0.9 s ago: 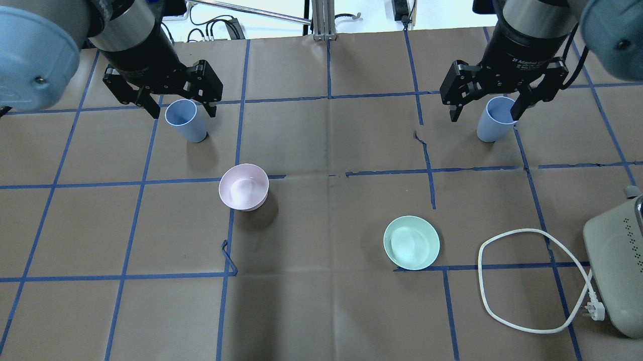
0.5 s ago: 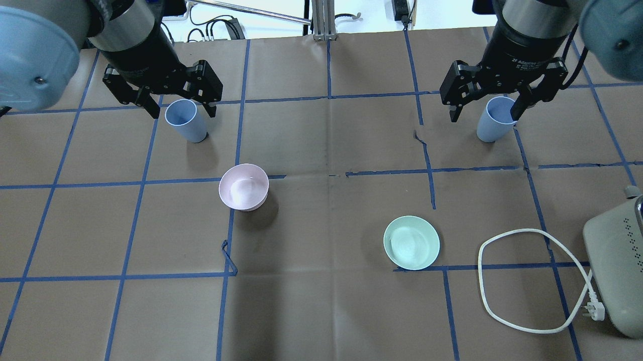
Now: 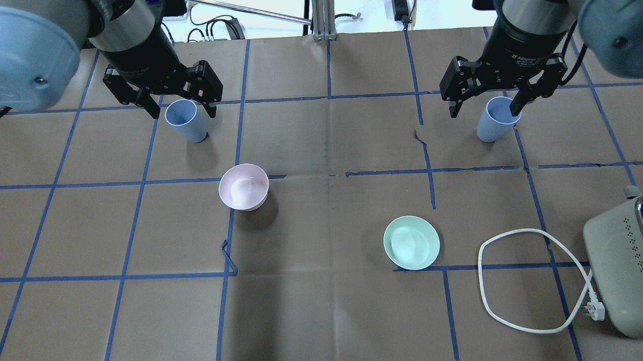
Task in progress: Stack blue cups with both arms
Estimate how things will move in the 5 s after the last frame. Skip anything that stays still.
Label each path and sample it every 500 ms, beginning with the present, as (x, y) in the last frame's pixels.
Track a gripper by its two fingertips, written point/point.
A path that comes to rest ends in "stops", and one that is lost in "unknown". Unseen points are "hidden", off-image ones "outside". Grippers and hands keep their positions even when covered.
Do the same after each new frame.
blue cup: (187, 120) (187, 120) (187, 120) (187, 120) (187, 120) (187, 120) (187, 120) (193, 116) (229, 101) (298, 104) (317, 121)
blue cup: (498, 119) (498, 119) (498, 119) (498, 119) (498, 119) (498, 119) (498, 119) (500, 108) (513, 88) (529, 86) (526, 91)
robot's left gripper: (160, 117)/(212, 115) (157, 114)/(208, 112) (152, 111)/(201, 108) (158, 98)/(200, 97) (174, 100)/(210, 101) (184, 120)/(217, 121) (191, 126)/(216, 127) (202, 119)/(204, 119) (248, 97)/(249, 97) (310, 104)/(312, 104) (331, 123)/(334, 123)
robot's right gripper: (454, 112)/(509, 111) (472, 97)/(526, 98) (516, 69)/(564, 67) (542, 69)/(585, 64) (520, 91)/(558, 87) (504, 114)/(539, 111) (502, 117)/(522, 115) (512, 101)/(514, 100) (539, 79)/(541, 79) (549, 80)/(551, 80) (544, 87)/(546, 87)

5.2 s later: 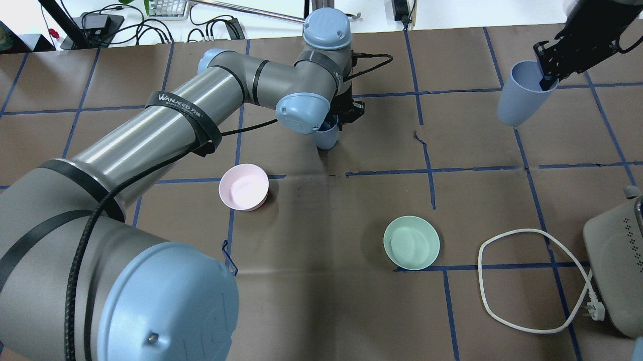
blue cup: (525, 92) (520, 89) (498, 81) (457, 78) (370, 73) (334, 74) (324, 101) (322, 107) (322, 113) stops
robot's left gripper: (332, 126)/(338, 126) (323, 117)/(350, 117) (289, 106)/(332, 106) (225, 114)/(274, 113) (174, 122)/(225, 123) (159, 125)/(211, 125) stops
robot's right gripper: (544, 87)/(546, 87) (544, 84)/(546, 84) (512, 76)/(515, 75) (459, 74)/(461, 74) (385, 69)/(387, 69) (342, 82)/(343, 82) (341, 99)/(342, 99) (338, 104)/(340, 105) (323, 87)/(348, 91) (359, 68)/(403, 74) (439, 92)/(491, 95)

